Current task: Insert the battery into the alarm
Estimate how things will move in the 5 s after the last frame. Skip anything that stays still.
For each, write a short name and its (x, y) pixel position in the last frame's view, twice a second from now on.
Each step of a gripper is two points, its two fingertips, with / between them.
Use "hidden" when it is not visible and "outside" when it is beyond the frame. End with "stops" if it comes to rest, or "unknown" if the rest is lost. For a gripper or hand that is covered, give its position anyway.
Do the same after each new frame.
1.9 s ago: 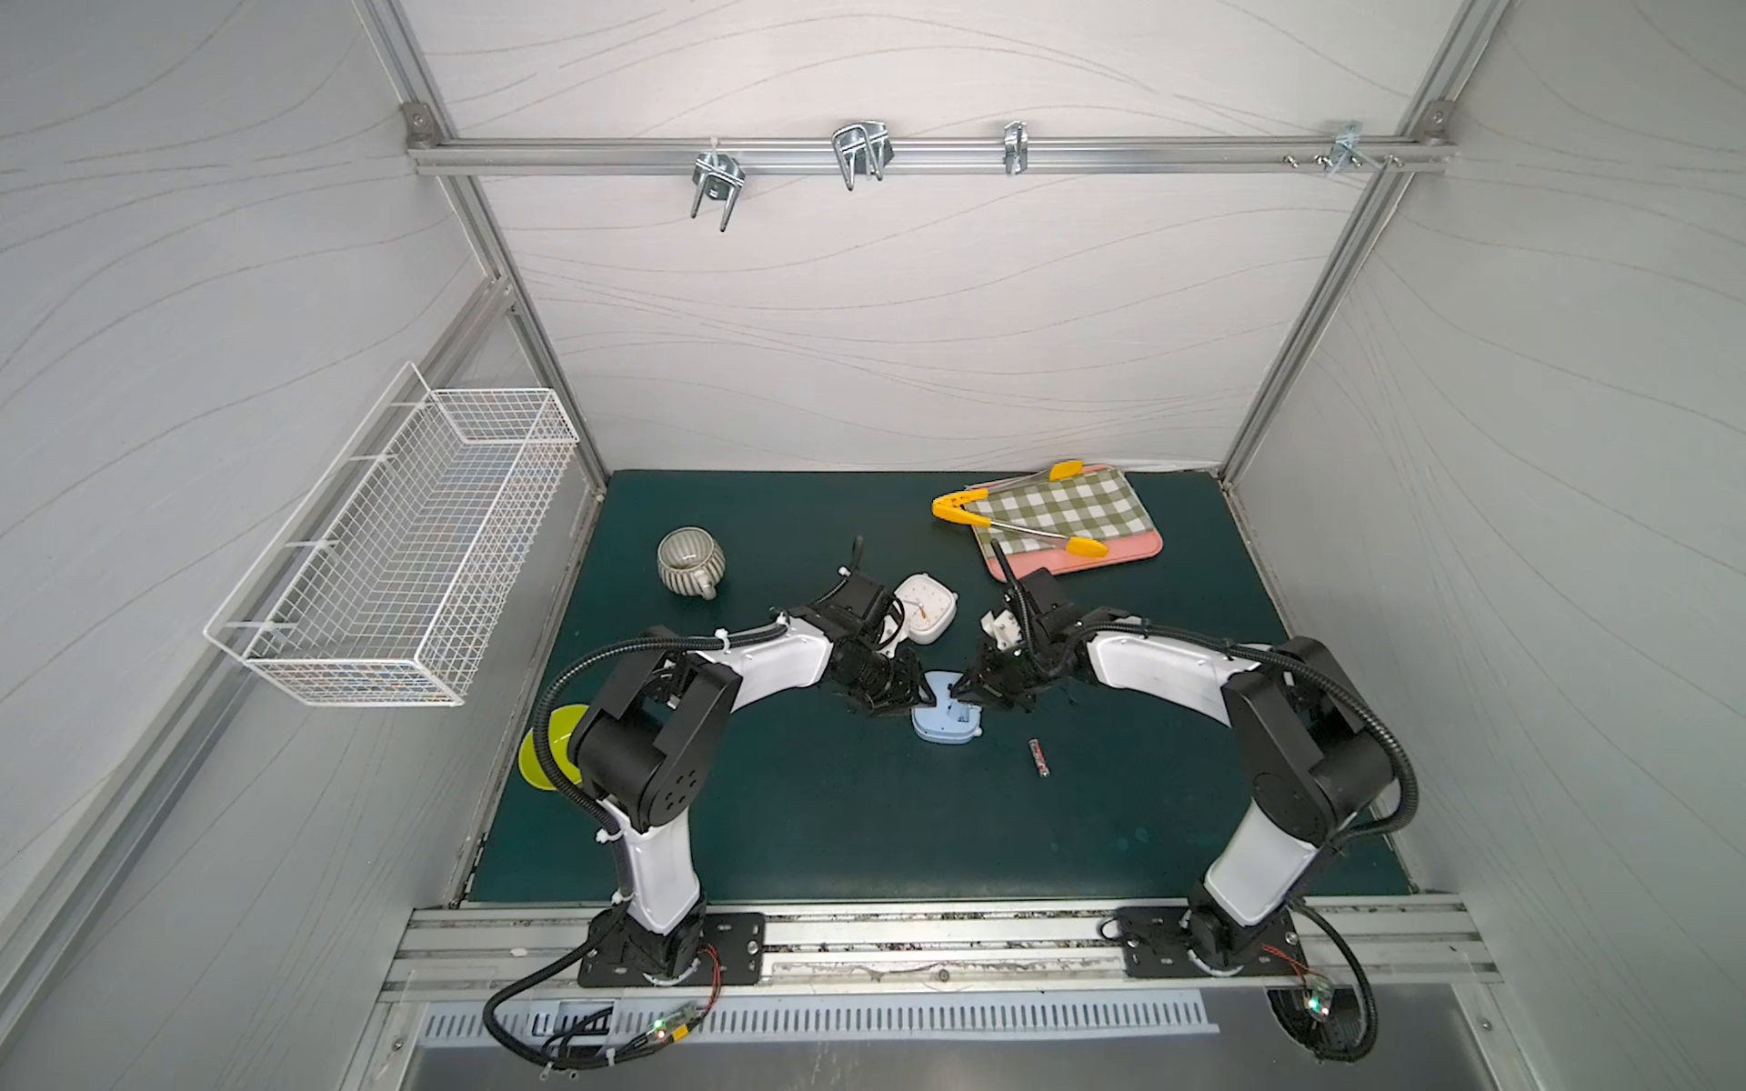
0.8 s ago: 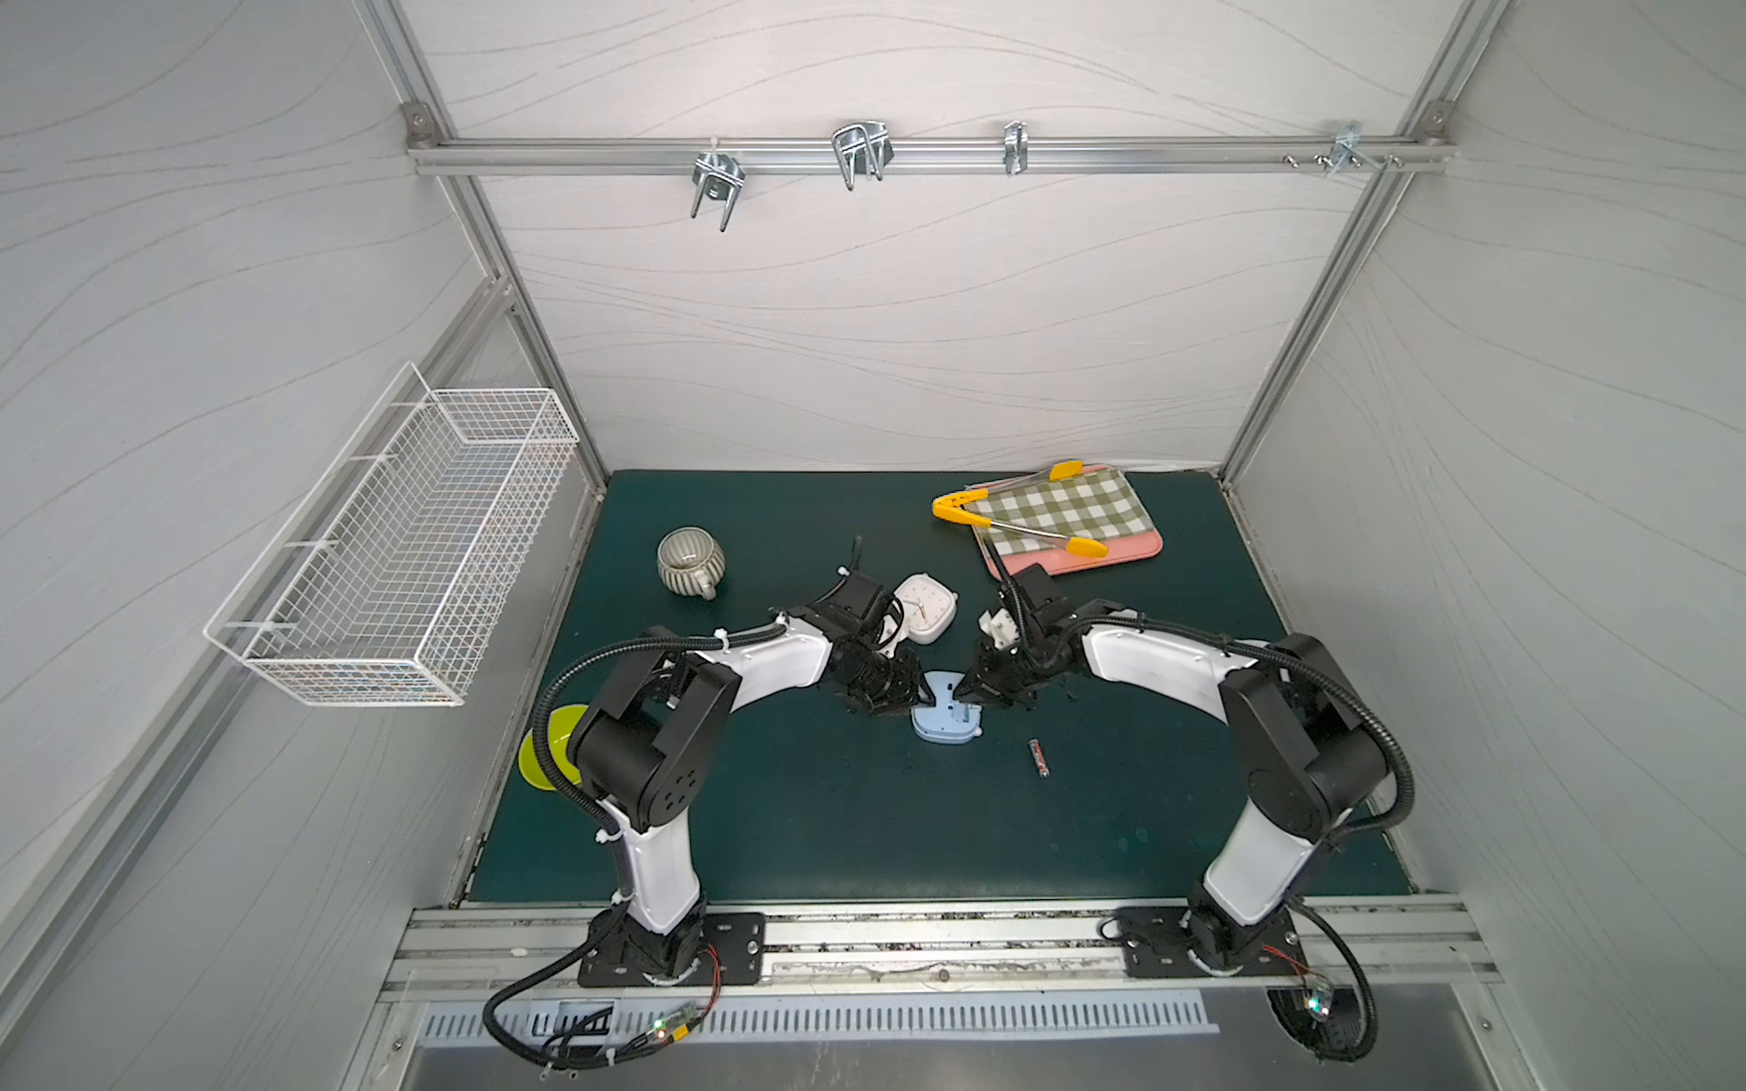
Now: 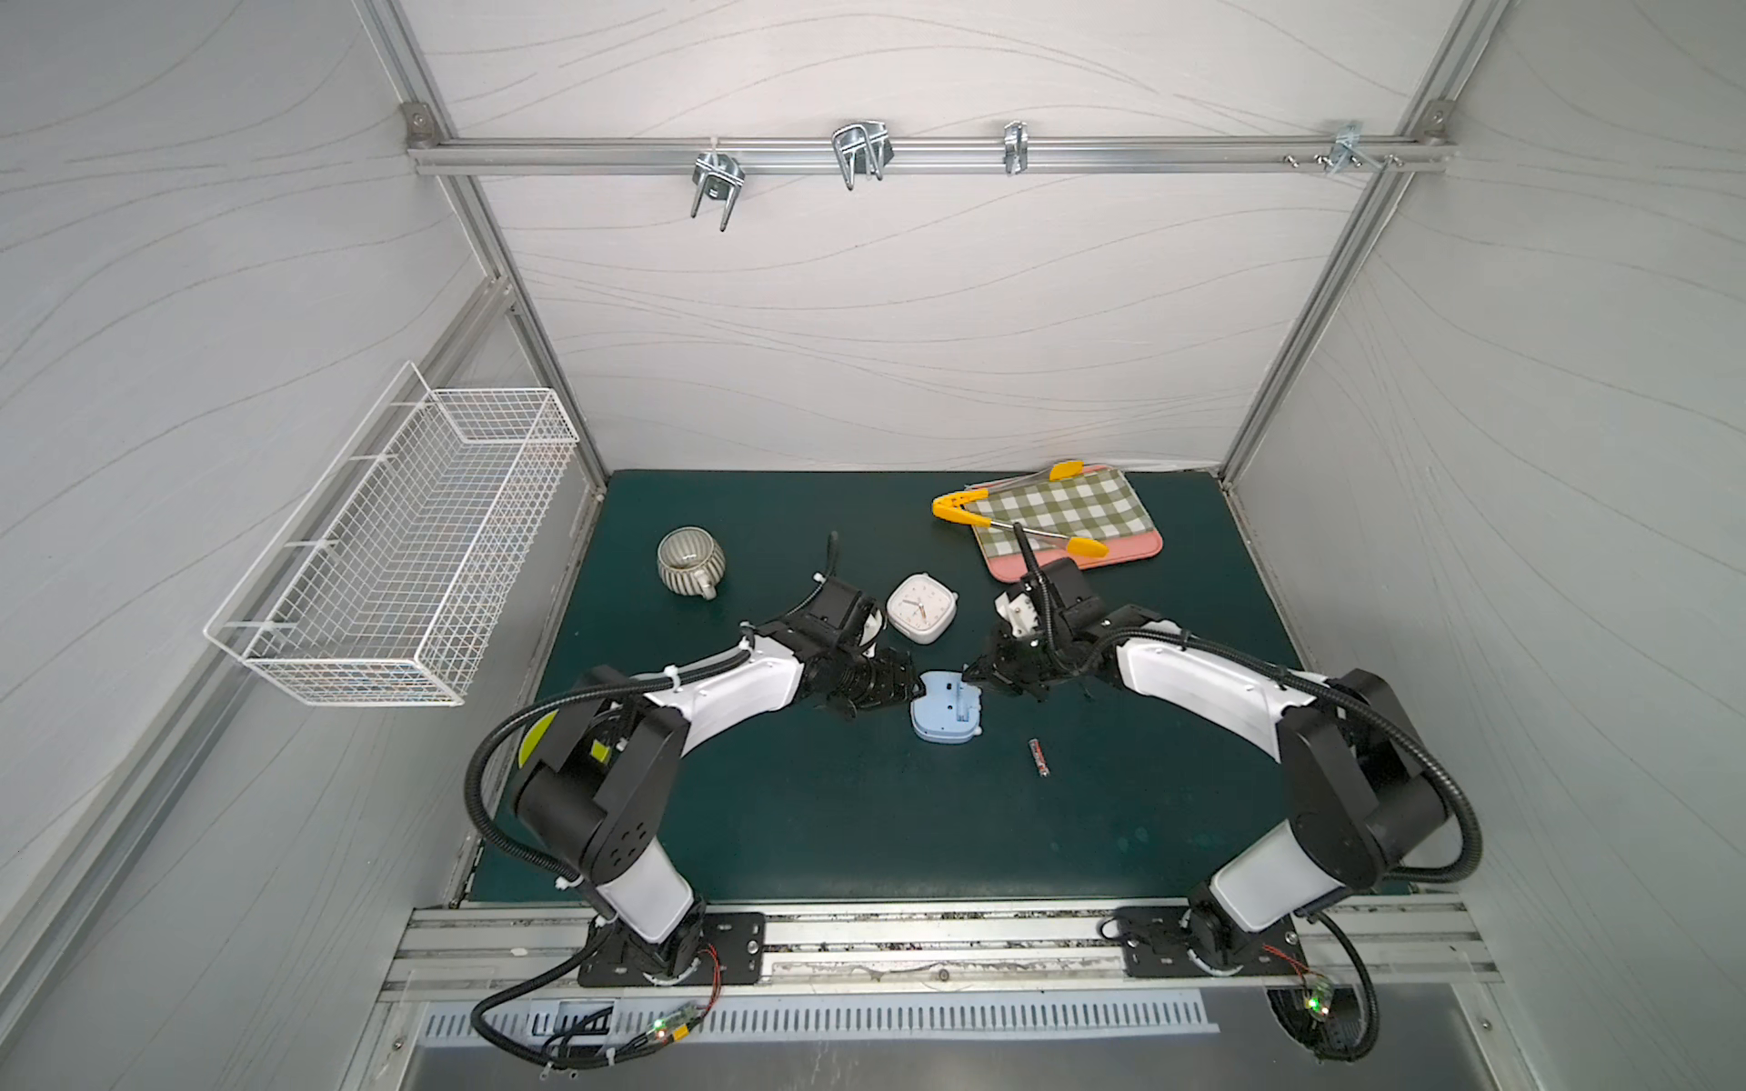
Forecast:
light blue battery cover: (966, 685) (992, 669) (1000, 658) (999, 656) (994, 653) hidden hidden hidden hidden hidden hidden
left gripper: (917, 698)/(925, 685) (950, 683)/(960, 656) (984, 679)/(995, 652) (992, 670)/(1000, 652) (989, 661)/(994, 650) (920, 678)/(925, 667) (864, 688)/(869, 678) (862, 691)/(868, 672) (873, 693)/(878, 663) (868, 706)/(868, 671) (874, 693)/(876, 655)
right gripper: (966, 679)/(963, 671) (994, 660)/(991, 651) (1004, 650)/(1001, 642) (1004, 649)/(1001, 639) (1006, 655)/(1001, 636) (1020, 662)/(1010, 633) (1023, 665)/(1010, 637) (1028, 668)/(1014, 639) (1034, 671)/(1020, 641) (1031, 731)/(1053, 731) (1027, 756)/(1049, 753)

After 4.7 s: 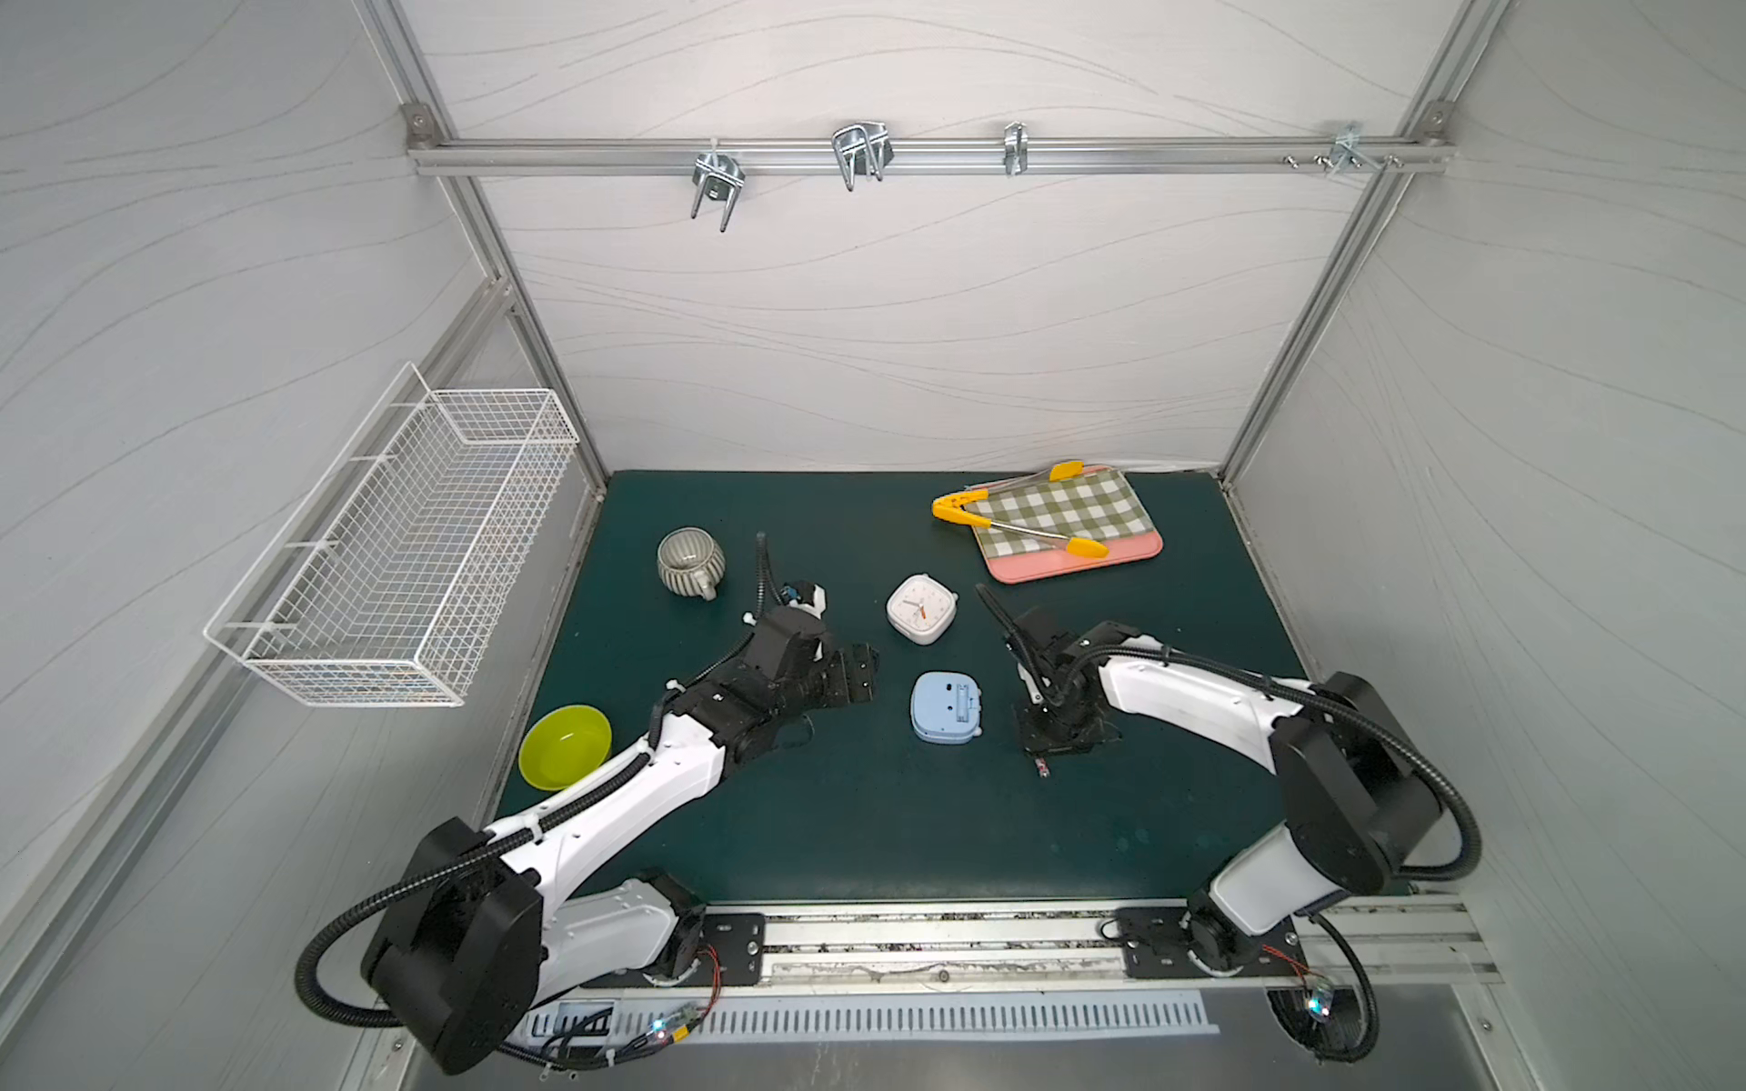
small red and black battery: (1039, 758) (1039, 758) (1031, 745) (1026, 671) (1027, 660) (1028, 649) (1018, 648) (970, 629) (924, 631) (916, 667) (909, 670)
left gripper: (870, 693)/(873, 655) (876, 693)/(878, 655) (884, 696)/(892, 655) (979, 701)/(996, 666) (998, 685)/(1012, 657) (1017, 669)/(1028, 648) (1009, 666)/(1015, 652) (964, 645)/(964, 633) (920, 645)/(921, 633) (911, 677)/(916, 666) (903, 679)/(909, 668)
right gripper: (1026, 753)/(1050, 750) (1029, 758)/(1048, 756) (1026, 742)/(1037, 742) (1029, 668)/(1031, 652) (1031, 660)/(1031, 644) (1033, 651)/(1031, 637) (1047, 656)/(1035, 632) (1034, 700)/(1012, 672) (983, 715)/(965, 693) (932, 680)/(927, 661) (923, 683)/(918, 664)

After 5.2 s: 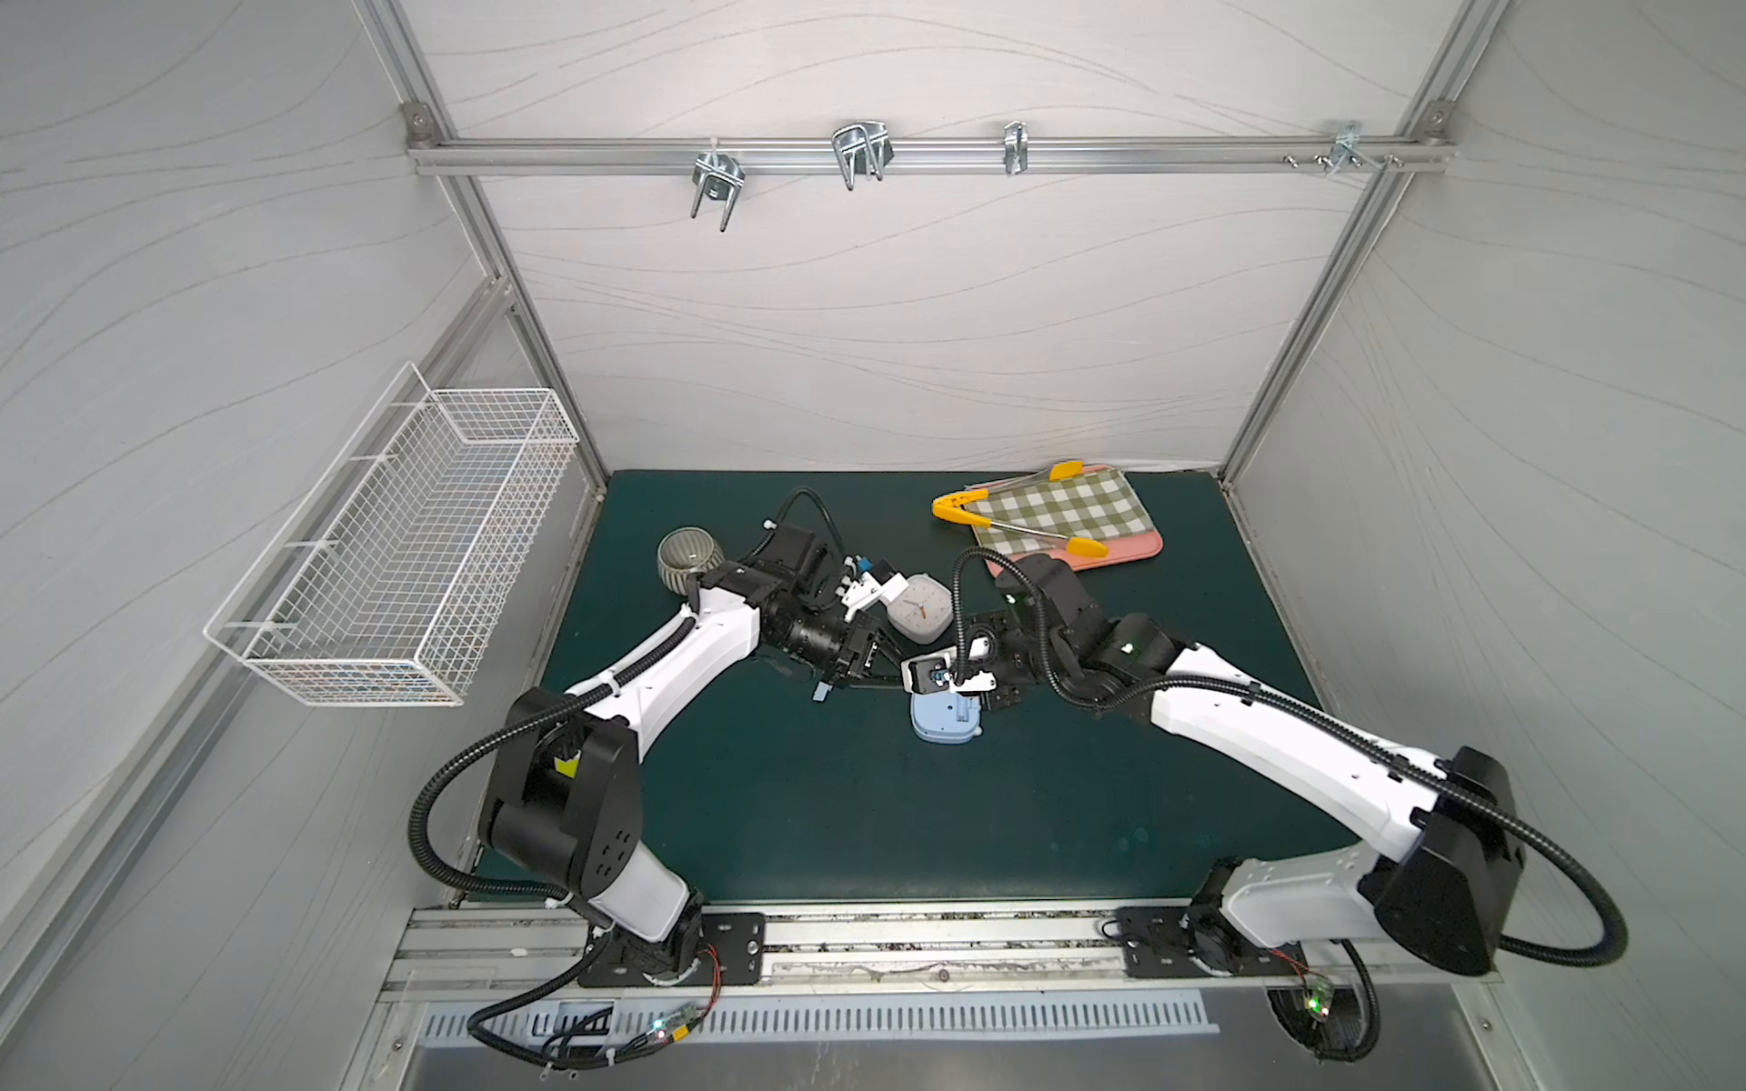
small red and black battery: (906, 671) (903, 671) (930, 641) (943, 619) (948, 611) (949, 611) (947, 611) (953, 637) (965, 680) (969, 690) (967, 699)
left gripper: (900, 679)/(906, 668) (898, 679)/(903, 668) (917, 638)/(925, 622) (937, 619)/(944, 606) (940, 613)/(946, 602) (941, 610)/(949, 600) (941, 609)/(947, 598) (950, 636)/(958, 624) (964, 679)/(975, 666) (966, 687)/(977, 676) (965, 699)/(976, 685)
right gripper: (919, 685)/(914, 666) (919, 682)/(914, 663) (933, 649)/(938, 636) (939, 638)/(949, 623) (945, 632)/(953, 615) (950, 633)/(962, 613) (960, 642)/(980, 612) (991, 679)/(997, 643) (1029, 731)/(1007, 694) stops

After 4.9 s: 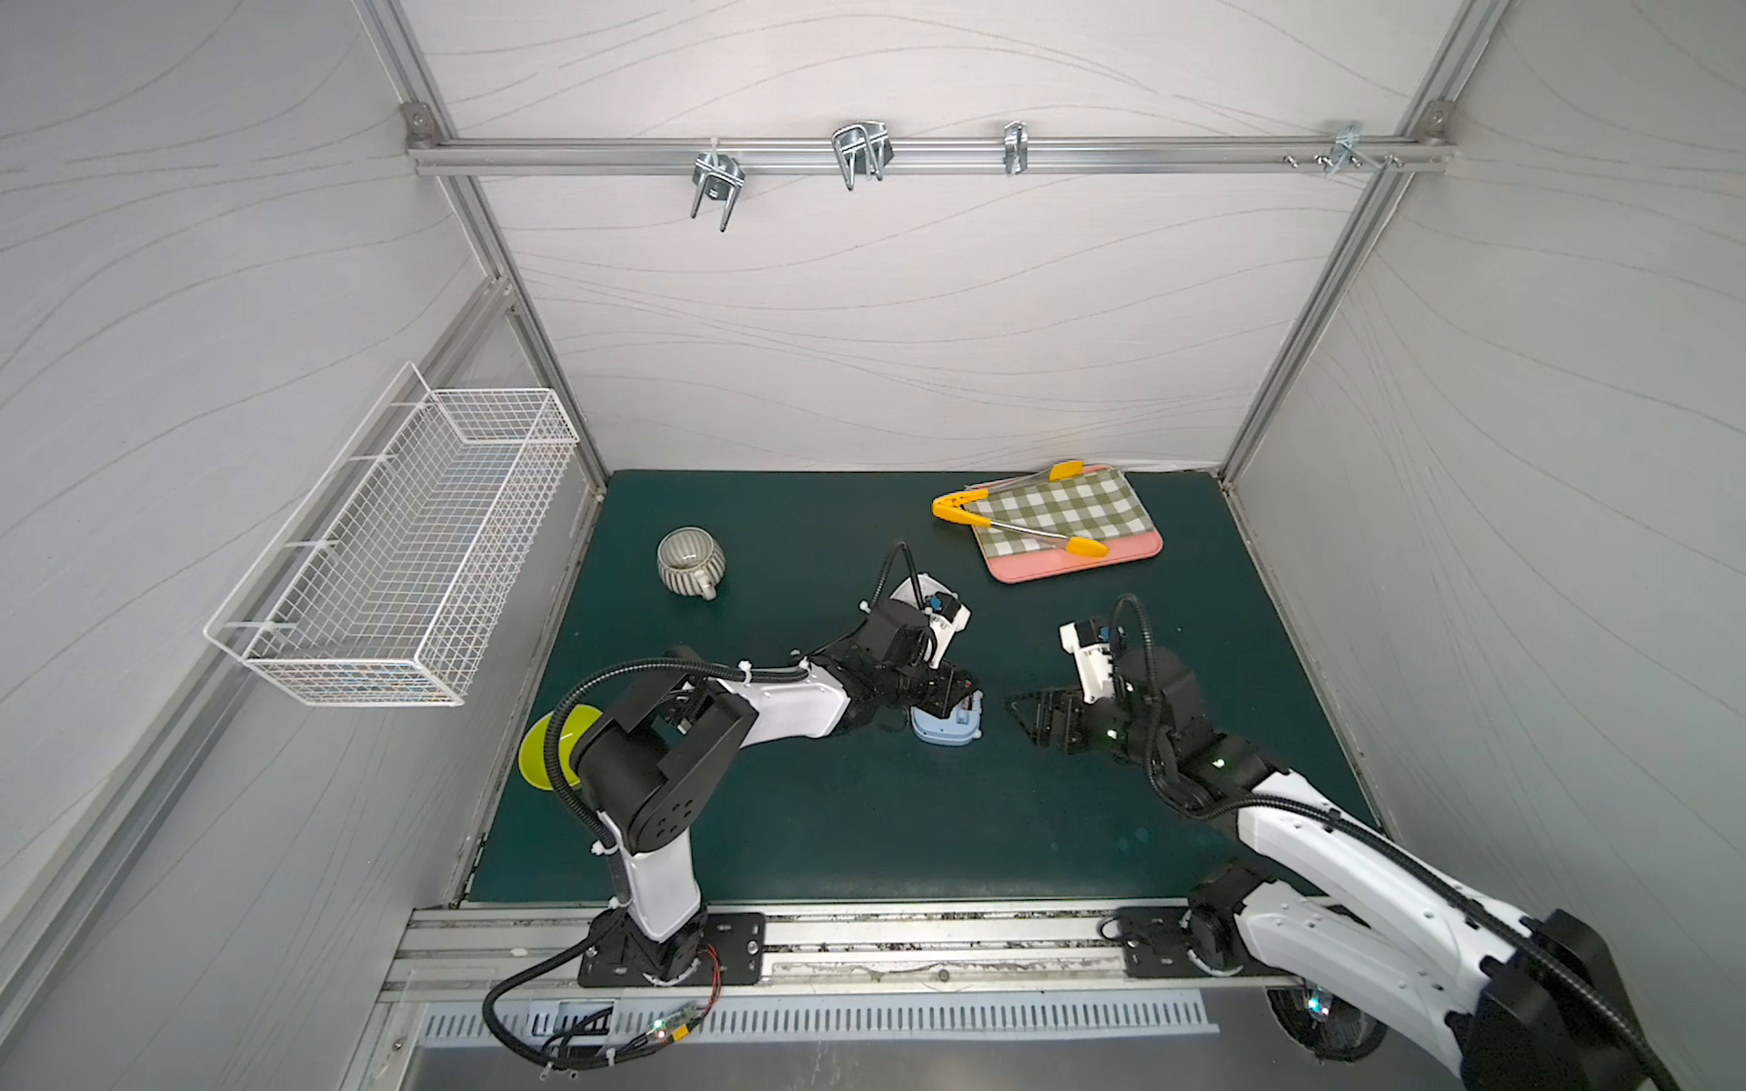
left gripper: (966, 698)/(977, 685) (960, 701)/(971, 687) (958, 709)/(971, 693) (933, 720)/(944, 685) (919, 722)/(928, 692) (914, 723)/(922, 698) (914, 717)/(924, 696) (914, 715)/(925, 696) (914, 715)/(925, 696) (898, 704)/(906, 679) (788, 682)/(799, 657)
right gripper: (1029, 736)/(1007, 701) (1029, 736)/(1007, 701) (1026, 736)/(1004, 701) (990, 685)/(977, 660) (973, 687)/(967, 670) (963, 687)/(960, 676) (959, 701)/(954, 686) (960, 706)/(955, 693) (958, 715)/(958, 701) (952, 701)/(941, 687) (887, 668)/(876, 657)

